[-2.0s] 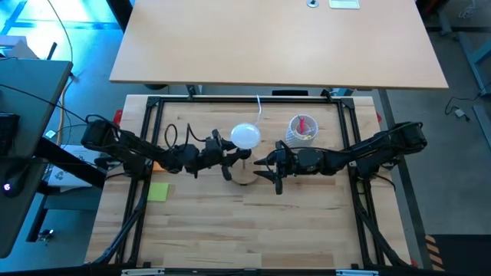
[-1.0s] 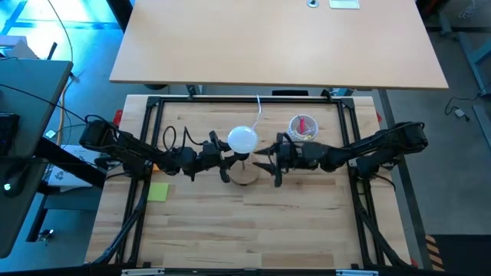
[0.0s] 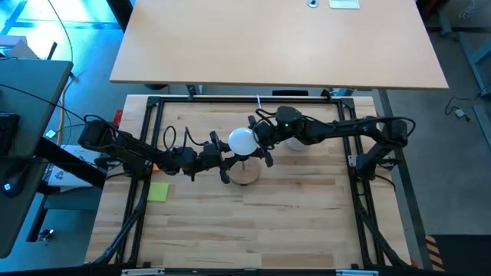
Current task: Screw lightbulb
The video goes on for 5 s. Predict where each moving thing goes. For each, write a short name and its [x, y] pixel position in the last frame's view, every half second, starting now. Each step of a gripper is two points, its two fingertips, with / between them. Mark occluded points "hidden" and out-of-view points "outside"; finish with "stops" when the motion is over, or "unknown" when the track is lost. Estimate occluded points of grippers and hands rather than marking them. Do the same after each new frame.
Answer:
robot's left gripper: [243, 150]/[245, 157] [240, 149]/[243, 161] [225, 149]/[229, 162] [228, 139]/[231, 148] [235, 134]/[237, 142] [234, 137]/[236, 144] [233, 138]/[235, 146] [233, 138]/[235, 145] [236, 133]/[237, 137] [234, 136]/[234, 138] [233, 138]/[233, 140]
robot's right gripper: [239, 155]/[235, 146] [237, 153]/[234, 146] [236, 155]/[234, 148] [235, 154]/[233, 146] [240, 147]/[239, 140] [239, 145]/[238, 138] [237, 148]/[236, 141] [236, 150]/[235, 143] [232, 153]/[231, 146] stops

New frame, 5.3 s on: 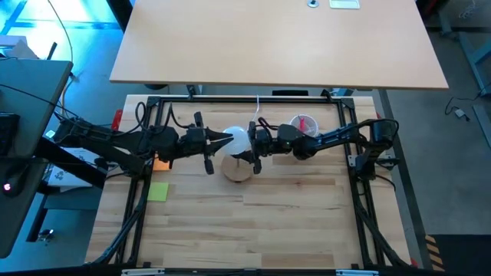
white lightbulb: [236, 141] [236, 138] [234, 137] [230, 135] [229, 134] [240, 132] [242, 132] [240, 131] [239, 131] stops
robot's left gripper: [233, 136]/[233, 138] [233, 136]/[233, 138] [233, 136]/[233, 138] [234, 135]/[235, 138] [228, 136]/[229, 139] [219, 139]/[220, 141] [223, 136]/[224, 138] [226, 136]/[227, 138] [241, 124]/[241, 124] [244, 136]/[244, 136] [240, 136]/[240, 136]
robot's right gripper: [230, 154]/[229, 145] [231, 149]/[230, 140] [233, 150]/[232, 140] [232, 147]/[232, 140] [232, 144]/[232, 138] [244, 140]/[244, 134] [237, 142]/[236, 136] stops

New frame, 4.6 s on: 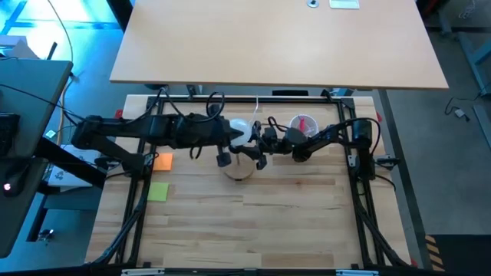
robot's left gripper: [242, 135]/[242, 135] [239, 134]/[239, 134] [236, 131]/[236, 131] [238, 129]/[238, 129] [222, 126]/[222, 126] [202, 142]/[202, 142] [209, 150]/[209, 150] [215, 139]/[215, 139] [218, 136]/[218, 136] [218, 133]/[218, 133] [223, 133]/[223, 133]
robot's right gripper: [236, 147]/[235, 138] [237, 143]/[236, 135] [237, 143]/[237, 135] [237, 143]/[237, 135] [240, 141]/[240, 132] [261, 141]/[264, 133] [253, 149]/[252, 139] [250, 119]/[251, 110] [249, 130]/[250, 122] [242, 142]/[240, 129] [237, 148]/[231, 137]

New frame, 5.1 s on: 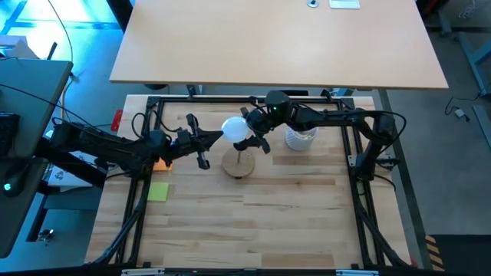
white lightbulb: [235, 130] [232, 128] [239, 132] [245, 136] [243, 136] [242, 136] [242, 141] [243, 139] [247, 129] [250, 120] [249, 118]
lamp stand with wooden base and black socket: [239, 159] [240, 156] [240, 156] [239, 156] [239, 156] [239, 156] [239, 156] [239, 156] [237, 150] [234, 144] [236, 146]
robot's left gripper: [224, 133]/[224, 133] [221, 134]/[221, 134] [224, 139]/[224, 139] [240, 139]/[242, 150] [247, 138]/[250, 147] [242, 143]/[243, 148] [242, 150]/[242, 155] [239, 150]/[240, 155] [229, 139]/[235, 150] [219, 131]/[226, 140] [231, 125]/[238, 134]
robot's right gripper: [236, 146]/[231, 137] [234, 137]/[231, 131] [240, 135]/[238, 128] [239, 146]/[236, 138] [237, 146]/[234, 138] [237, 149]/[233, 139] [238, 159]/[230, 148] [236, 149]/[232, 142] [242, 136]/[238, 130] stops

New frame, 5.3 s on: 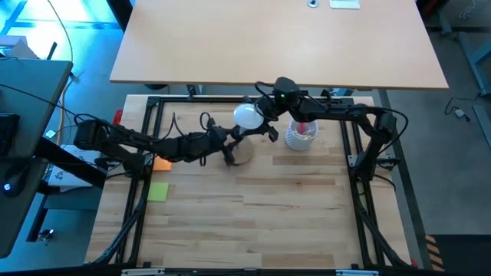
white lightbulb: [249, 117] [246, 127] [244, 132] [242, 135] [240, 134] [237, 130] [235, 126] stops
lamp stand with wooden base and black socket: [237, 146] [242, 159] [243, 162] [243, 162] [242, 161] [239, 158] [237, 155] stops
robot's left gripper: [238, 132]/[242, 139] [245, 147]/[246, 155] [245, 147]/[246, 155] [244, 146]/[246, 154] [242, 144]/[244, 152] [236, 140]/[240, 147] [234, 139]/[239, 146] [230, 135]/[237, 150] [233, 138]/[236, 148] [237, 139]/[239, 149] [245, 142]/[244, 149]
robot's right gripper: [242, 134]/[237, 128] [240, 144]/[236, 139] [240, 151]/[235, 145] [239, 150]/[235, 144] [236, 148]/[234, 142] [229, 141]/[230, 135] stops

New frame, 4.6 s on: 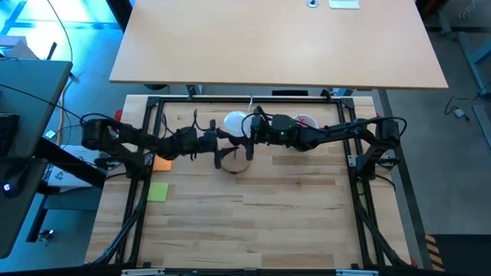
robot's left gripper: [237, 138]/[239, 148] [244, 142]/[244, 149] [242, 138]/[244, 144] [242, 137]/[246, 146] [243, 140]/[243, 155] [242, 142]/[243, 149] [240, 143]/[243, 150] [228, 150]/[230, 162] [210, 133]/[213, 147] [215, 131]/[219, 145] [215, 131]/[219, 144]
robot's right gripper: [229, 139]/[231, 133] [229, 140]/[231, 134] [229, 138]/[232, 132] [230, 140]/[232, 134] [230, 144]/[231, 138] [231, 143]/[232, 137] [230, 144]/[232, 138] [230, 141]/[232, 134] [230, 142]/[231, 134] [231, 143]/[233, 130] [240, 141]/[242, 127]

